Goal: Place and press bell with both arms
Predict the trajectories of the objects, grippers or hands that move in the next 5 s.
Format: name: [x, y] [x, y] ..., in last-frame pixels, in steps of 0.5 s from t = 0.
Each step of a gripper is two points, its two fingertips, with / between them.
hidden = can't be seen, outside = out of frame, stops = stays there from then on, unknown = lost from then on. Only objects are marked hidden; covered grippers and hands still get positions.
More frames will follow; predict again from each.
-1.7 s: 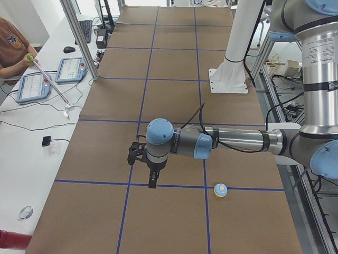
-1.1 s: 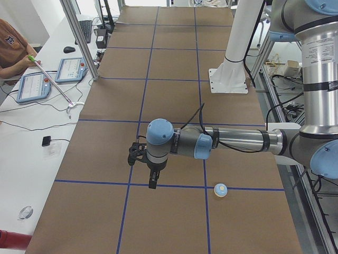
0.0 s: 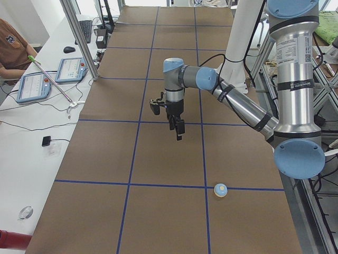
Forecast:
small blue bell: [221, 190] [221, 190] [221, 190] [221, 190] [221, 190] [221, 190] [221, 190] [221, 190] [222, 190] [223, 187] [224, 175]
robot's left gripper: [179, 140]/[172, 131] [198, 139]/[186, 136] [212, 155]/[197, 155] [219, 170]/[202, 173] [223, 178]/[206, 183] [228, 181]/[212, 186] [231, 182]/[216, 187] [232, 184]/[216, 189] [232, 188]/[216, 193] [231, 191]/[218, 195] [232, 190]/[221, 194]
robot's right gripper: [173, 5]/[172, 1] [169, 5]/[168, 1] [161, 12]/[158, 8] [157, 17]/[153, 13] [156, 19]/[153, 15] stops

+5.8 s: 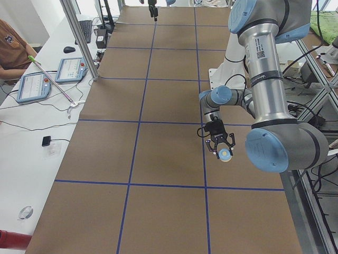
small blue bell: [225, 155] [188, 130] [167, 107] [156, 85] [148, 70] [145, 71] [144, 74] [145, 75] hidden hidden hidden
robot's left gripper: [231, 156]/[218, 159] [190, 135]/[180, 133] [164, 102]/[157, 98] [153, 76]/[150, 71] [146, 73]/[146, 68] [142, 74]/[143, 68] [142, 77]/[143, 72] [144, 78]/[145, 73] [145, 77]/[147, 70] [140, 71]/[142, 63] [124, 81]/[127, 73]
robot's right gripper: [156, 22]/[152, 18] [155, 26]/[153, 23] [152, 31]/[151, 30] [151, 32]/[151, 32] [151, 33]/[151, 33] [151, 33]/[151, 33] [151, 35]/[151, 35] [152, 36]/[152, 36] [151, 36]/[151, 36] [151, 37]/[151, 37] [150, 42]/[150, 42]

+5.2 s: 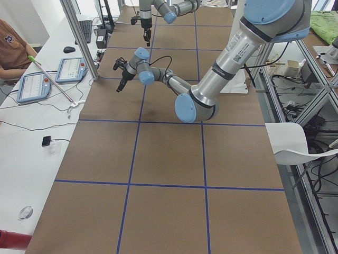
robot's left gripper: [118, 91]/[122, 83] [118, 112]/[123, 102] [121, 119]/[127, 109] [122, 120]/[128, 110] [122, 120]/[128, 110] [122, 120]/[128, 111] [122, 121]/[128, 111] [122, 121]/[128, 112] [122, 121]/[128, 111] [124, 124]/[130, 113] [121, 138]/[129, 126]
robot's right gripper: [148, 46]/[148, 46] [147, 58]/[147, 58] [147, 67]/[147, 67] [148, 72]/[148, 72] [147, 74]/[147, 74] [147, 74]/[147, 74] [148, 75]/[148, 75] [148, 75]/[148, 75] [146, 73]/[146, 73] [145, 63]/[145, 63] [146, 45]/[145, 39]

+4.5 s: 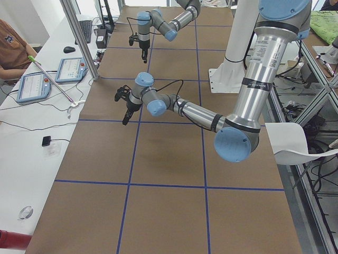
robot's left gripper: [124, 124]/[130, 114] [121, 139]/[129, 127] [123, 161]/[132, 148] [132, 177]/[140, 160] [151, 182]/[158, 164] [165, 185]/[170, 167] [168, 186]/[173, 167] [162, 183]/[167, 165] [149, 181]/[155, 163] [137, 182]/[143, 164] [137, 183]/[143, 164]
robot's right gripper: [145, 62]/[145, 62] [146, 44]/[146, 39] [153, 24]/[151, 19] [163, 13]/[161, 8] [165, 10]/[163, 5] [166, 7]/[165, 3] stops

